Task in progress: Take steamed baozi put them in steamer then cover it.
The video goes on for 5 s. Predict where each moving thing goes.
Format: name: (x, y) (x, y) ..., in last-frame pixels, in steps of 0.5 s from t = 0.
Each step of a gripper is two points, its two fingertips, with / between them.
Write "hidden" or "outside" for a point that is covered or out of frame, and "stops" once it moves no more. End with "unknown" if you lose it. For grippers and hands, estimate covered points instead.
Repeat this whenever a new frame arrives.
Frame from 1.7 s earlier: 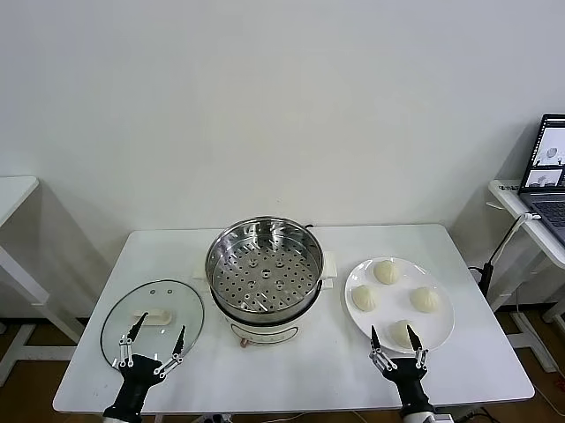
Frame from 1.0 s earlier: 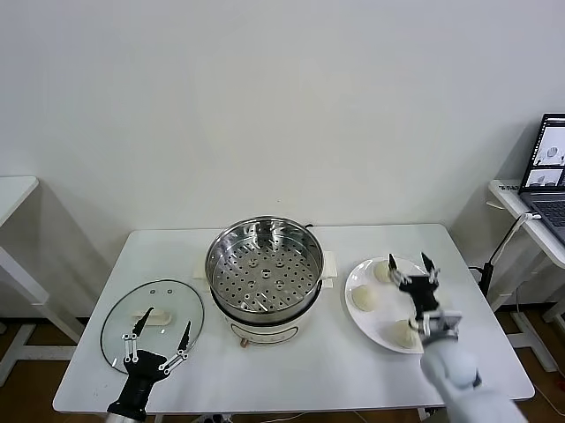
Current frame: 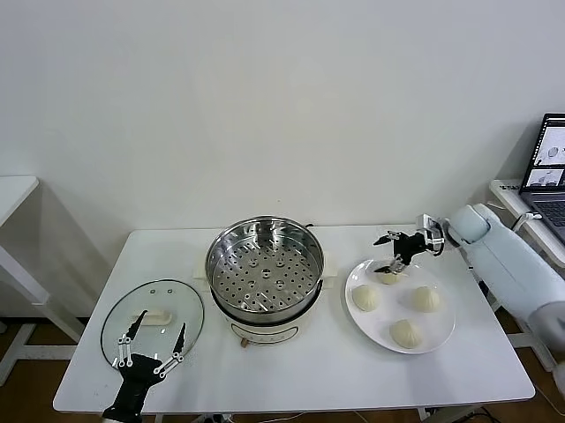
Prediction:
white baozi: (387, 271) (386, 271) (386, 271) (361, 258) (318, 248) (276, 238) (270, 245) (267, 249) stops
robot's right gripper: (385, 251)/(388, 278) (391, 259)/(398, 285) (390, 260)/(397, 280) (343, 212)/(360, 232) (284, 220)/(311, 230) (266, 240)/(292, 245) (257, 246)/(287, 251) (274, 222)/(304, 236) (356, 236)/(374, 262) (373, 275)/(385, 302) (368, 284)/(377, 311)

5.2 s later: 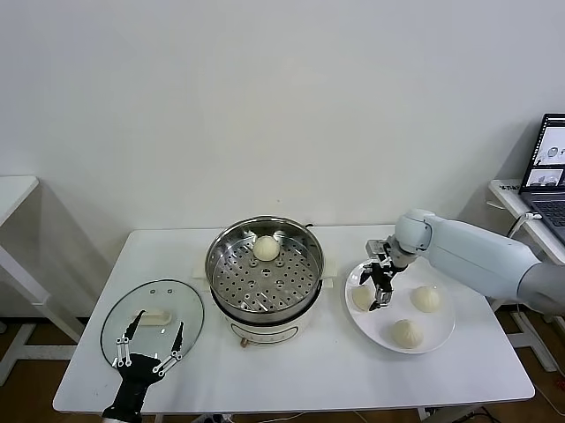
white baozi: (365, 297) (364, 290) (338, 243) (285, 243) (252, 261) (238, 272) (235, 275) stops
robot's right gripper: (366, 286)/(374, 311) (366, 276)/(374, 296) (335, 226)/(346, 247) (275, 236)/(287, 257) (248, 255)/(259, 275) (236, 263)/(247, 284) (237, 257)/(251, 285) (304, 233)/(322, 261) (390, 270)/(409, 299) (406, 305)/(424, 335) (404, 317)/(421, 346)

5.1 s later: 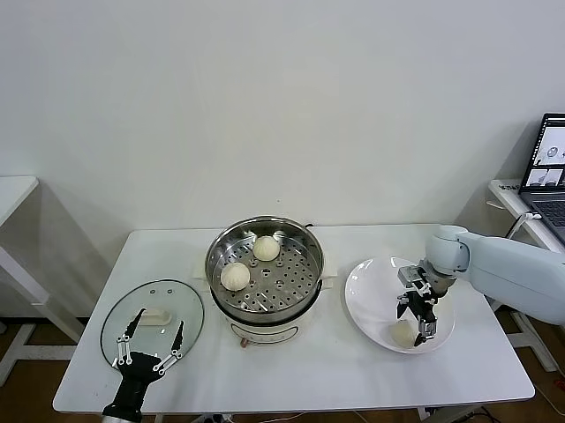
white baozi: (406, 333) (403, 330) (372, 265) (317, 264) (281, 271) (273, 289) (270, 296) stops
robot's right gripper: (404, 319)/(421, 347) (402, 317)/(415, 339) (359, 248)/(378, 267) (290, 245)/(317, 254) (266, 280)/(294, 277) (263, 297)/(291, 291) (260, 295)/(295, 287) (291, 229)/(324, 243) (382, 226)/(399, 253) (415, 267)/(427, 294) (423, 282)/(433, 309)

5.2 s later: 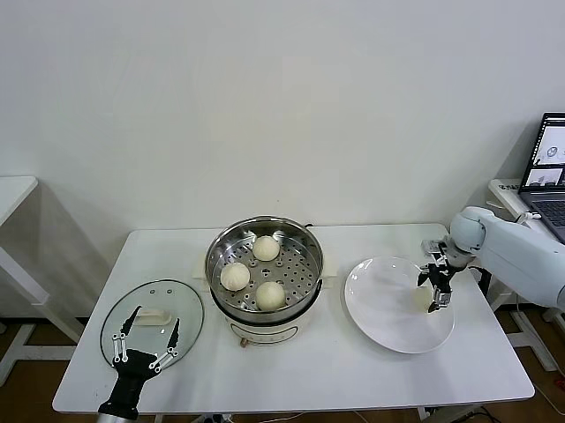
white baozi: (426, 299) (425, 292) (384, 260) (335, 233) (301, 249) (294, 262) stops
robot's left gripper: (138, 309)/(179, 322) (138, 308)/(179, 321) (144, 306)/(184, 319) (145, 304)/(186, 317) (144, 304)/(184, 317) (142, 305)/(183, 318) (141, 305)/(182, 317) (135, 299)/(176, 312) (126, 285)/(168, 298) (121, 283)/(156, 298) (127, 301)/(149, 320)
robot's right gripper: (425, 286)/(435, 313) (427, 286)/(435, 307) (395, 238)/(406, 258) (330, 224)/(342, 245) (299, 242)/(311, 263) (293, 254)/(305, 273) (292, 250)/(309, 275) (278, 243)/(293, 272) (282, 161)/(272, 195) (376, 156)/(344, 173) (419, 223)/(385, 227)

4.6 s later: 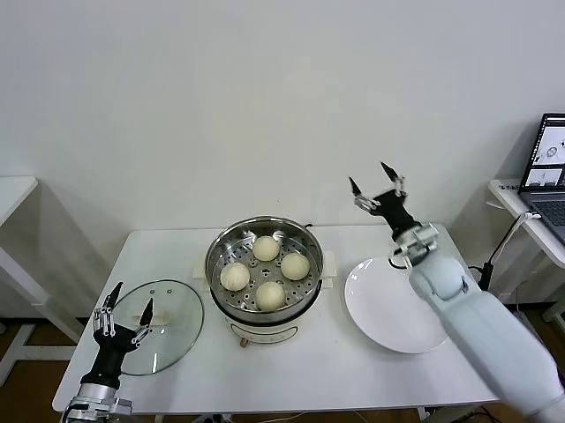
glass lid with white handle: (152, 327) (152, 327) (152, 327) (152, 327) (152, 327) (152, 327) (150, 323) (142, 304) (134, 285) (152, 262) (210, 240)
robot's left gripper: (121, 284)/(153, 301) (129, 306)/(149, 325) (133, 313)/(148, 331) (135, 305)/(149, 322) (137, 299)/(150, 317) (140, 294)/(153, 312) (143, 292)/(154, 308) (148, 299)/(151, 303) (131, 286)/(133, 289) (126, 222)/(129, 225) (197, 205)/(200, 208)
robot's right gripper: (390, 168)/(357, 182) (421, 231)/(387, 234) (423, 256)/(389, 257) (420, 267)/(386, 268) stops

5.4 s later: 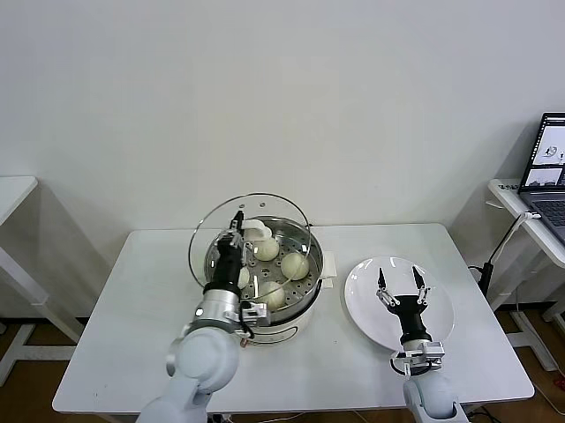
glass lid with white handle: (250, 246) (259, 255) (262, 259) stops
robot's left gripper: (239, 211)/(240, 215) (256, 221)/(256, 225) (261, 226)/(261, 230) (263, 229)/(263, 232) (263, 231)/(263, 235) (260, 229)/(261, 239) (258, 229)/(260, 248) (230, 230)/(242, 257) (165, 239)/(202, 259) (138, 265)/(177, 277) (133, 275)/(171, 285)
robot's right gripper: (417, 270)/(384, 271) (414, 270)/(381, 271) (415, 271)/(382, 272) (414, 270)/(381, 272) (414, 271)/(380, 272) (413, 270)/(380, 272) (410, 269)/(377, 271) (413, 268)/(379, 269) (416, 272)/(382, 271) (415, 279)/(382, 278) (417, 284)/(383, 282)

